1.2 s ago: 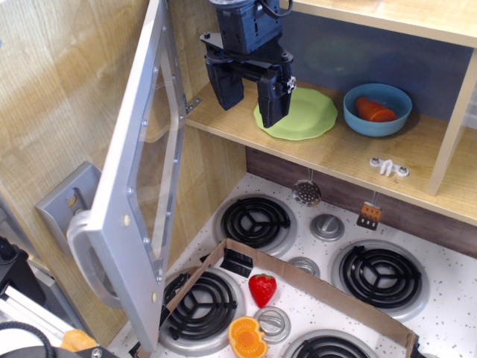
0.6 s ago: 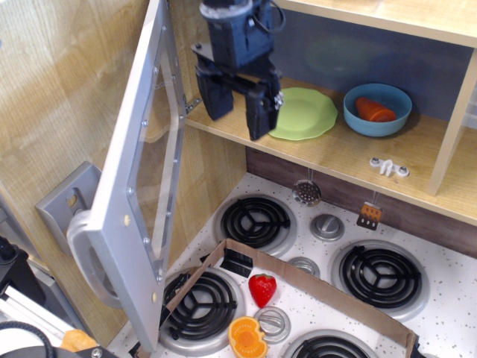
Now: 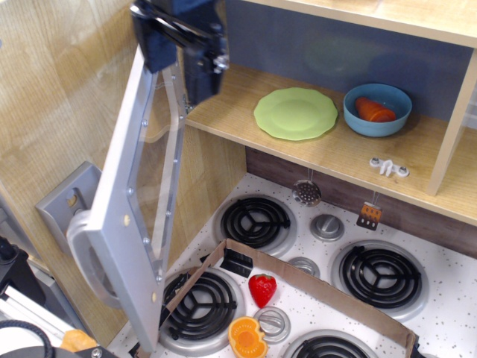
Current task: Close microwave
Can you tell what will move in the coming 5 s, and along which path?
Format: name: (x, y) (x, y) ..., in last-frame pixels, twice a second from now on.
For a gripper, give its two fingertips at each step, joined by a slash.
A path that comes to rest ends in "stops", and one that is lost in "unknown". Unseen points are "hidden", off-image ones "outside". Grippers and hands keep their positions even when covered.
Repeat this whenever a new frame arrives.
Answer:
grey microwave door: (145, 166) (135, 166) (140, 166) (146, 166) (167, 165) (215, 157) (247, 146) (274, 132) (299, 109) (309, 95) (310, 95)
black robot gripper: (162, 69)/(200, 100) (121, 48)/(157, 87) (101, 62)/(136, 101) (80, 75)/(114, 116) (89, 97)/(122, 137) (151, 112)/(184, 147) (191, 108)/(223, 142) (220, 96)/(252, 131) (240, 73)/(270, 106) (254, 67)/(284, 99) (255, 69)/(285, 102)

